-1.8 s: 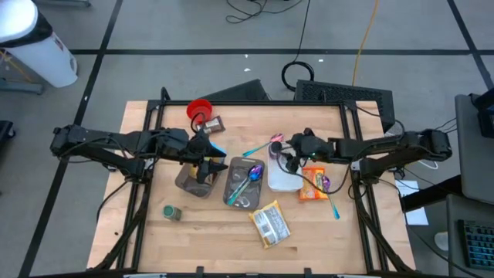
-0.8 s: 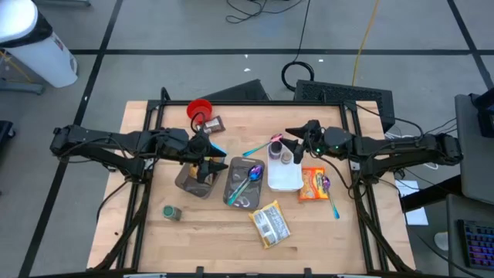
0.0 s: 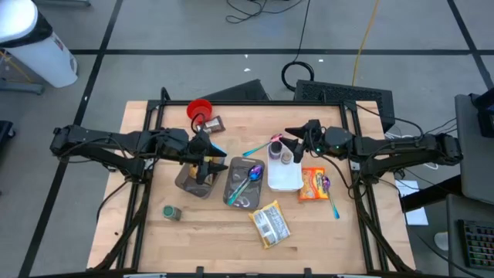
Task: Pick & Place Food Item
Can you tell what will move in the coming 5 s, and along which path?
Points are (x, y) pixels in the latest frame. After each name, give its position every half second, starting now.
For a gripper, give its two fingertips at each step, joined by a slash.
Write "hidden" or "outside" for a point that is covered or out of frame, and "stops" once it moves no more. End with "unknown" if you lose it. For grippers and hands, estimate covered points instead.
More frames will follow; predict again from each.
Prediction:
robot's left gripper: (228, 155)/(229, 167) (228, 156)/(229, 167) (228, 155)/(229, 167) (228, 155)/(229, 167) (229, 154)/(230, 166) (233, 150)/(233, 161) (234, 145)/(233, 155) (234, 135)/(232, 145) (233, 128)/(232, 136) stops
robot's right gripper: (279, 137)/(285, 130) (279, 137)/(285, 130) (279, 137)/(285, 130) (279, 137)/(285, 130) (279, 131)/(284, 124) (282, 136)/(281, 128) (282, 166)/(283, 150) (310, 194)/(309, 179) (322, 200)/(324, 186) (325, 187)/(327, 174) (320, 172)/(321, 162)

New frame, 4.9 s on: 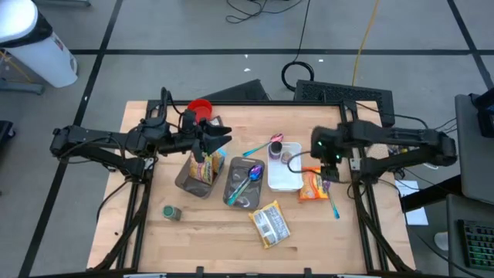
orange snack packet: (313, 184) (313, 184) (313, 184) (313, 184) (313, 184) (313, 184) (313, 184) (314, 184) (316, 179) (316, 168) (318, 171)
robot's right gripper: (321, 175)/(322, 164) (320, 166)/(320, 156) (327, 173)/(328, 166) (322, 168)/(323, 161) (319, 170)/(320, 164) (319, 173)/(320, 167) (319, 172)/(320, 171) (321, 171)/(321, 171) (324, 167)/(324, 167) stops

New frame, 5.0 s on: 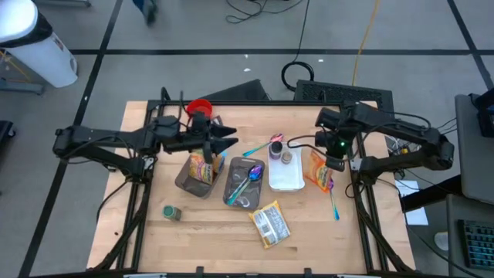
orange snack packet: (318, 171) (313, 159) (300, 178) (287, 198) (286, 203) (288, 205) (285, 203) (286, 197) (286, 196) (272, 183) (232, 174)
robot's left gripper: (238, 130)/(239, 139) (258, 143)/(261, 157) (275, 145)/(274, 157) (285, 163)/(281, 174) (290, 174)/(285, 186) (287, 178)/(282, 189) (286, 181)/(284, 186) (286, 183)/(286, 183) (287, 182)/(286, 182) (276, 173)/(276, 173) (232, 165)/(232, 165)
robot's right gripper: (327, 165)/(327, 165) (318, 157)/(318, 157) (298, 179)/(298, 179) (291, 194)/(291, 194) (291, 194)/(291, 194) (291, 194)/(291, 194) (291, 193)/(291, 193) (291, 193)/(291, 193) (291, 193)/(290, 193) (291, 184)/(285, 177) (287, 169)/(282, 160)

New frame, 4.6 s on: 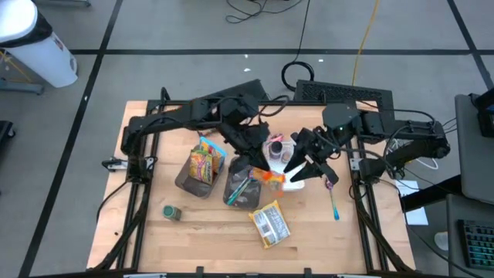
orange snack packet: (269, 179) (223, 172) (202, 163) (194, 170) (196, 171) (197, 171) (197, 173) (198, 176) stops
robot's left gripper: (269, 170)/(269, 170) (224, 163)/(224, 163) (202, 155)/(202, 155) (191, 169)/(191, 169) (190, 171)/(190, 171) (194, 168)/(194, 168) (196, 165)/(196, 165) (198, 160)/(198, 160) (198, 154)/(198, 158) (202, 143)/(203, 150) (207, 128)/(207, 132)
robot's right gripper: (291, 182)/(285, 174) (286, 167)/(281, 158) (281, 160)/(279, 151) (269, 156)/(267, 148) (263, 153)/(261, 147) (262, 148)/(261, 142) (262, 143)/(261, 137) (263, 143)/(262, 137) (263, 143)/(262, 138) (262, 143)/(262, 138) (264, 148)/(263, 144)

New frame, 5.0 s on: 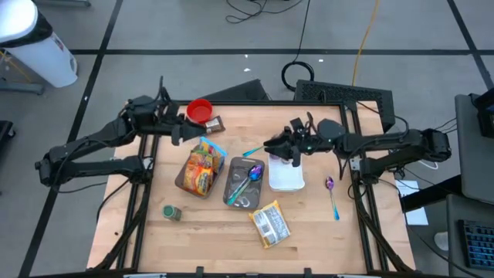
robot's left gripper: (207, 128)/(207, 132) (208, 124)/(207, 128) (207, 117)/(207, 119) (204, 104)/(202, 106) (198, 92)/(196, 95) (197, 91)/(194, 93) (194, 85)/(193, 88) (199, 94)/(198, 99) (205, 102)/(204, 106) stops
robot's right gripper: (264, 148)/(263, 144) (271, 138)/(269, 135) (273, 129)/(272, 126) (273, 130)/(272, 127) (277, 132)/(274, 128) (277, 127)/(275, 122) (278, 122)/(276, 118) (278, 125)/(276, 119) (271, 117)/(274, 115) (274, 117)/(278, 117) (281, 133)/(285, 131)

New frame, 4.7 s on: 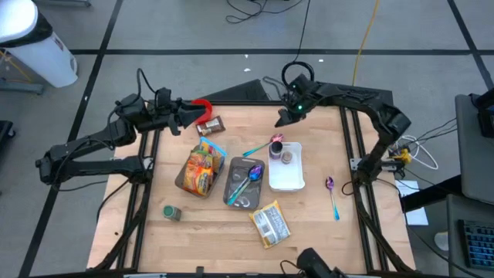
pink and teal spoon: (264, 145) (264, 145) (264, 145) (264, 143) (264, 130) (263, 117) (256, 125) (251, 142) stops
robot's left gripper: (206, 107)/(206, 111) (209, 104)/(209, 107) (217, 106)/(218, 109) (217, 107)/(218, 110) (218, 110)/(218, 112) (218, 108)/(218, 112) (224, 119)/(224, 121) (246, 128)/(246, 133) (247, 144)/(248, 147) stops
robot's right gripper: (275, 126)/(279, 125) (281, 134)/(285, 132) (280, 139)/(284, 137) (280, 138)/(281, 138) (280, 131)/(280, 131) (284, 111)/(284, 111) (280, 117)/(280, 117) (273, 136)/(273, 136) stops

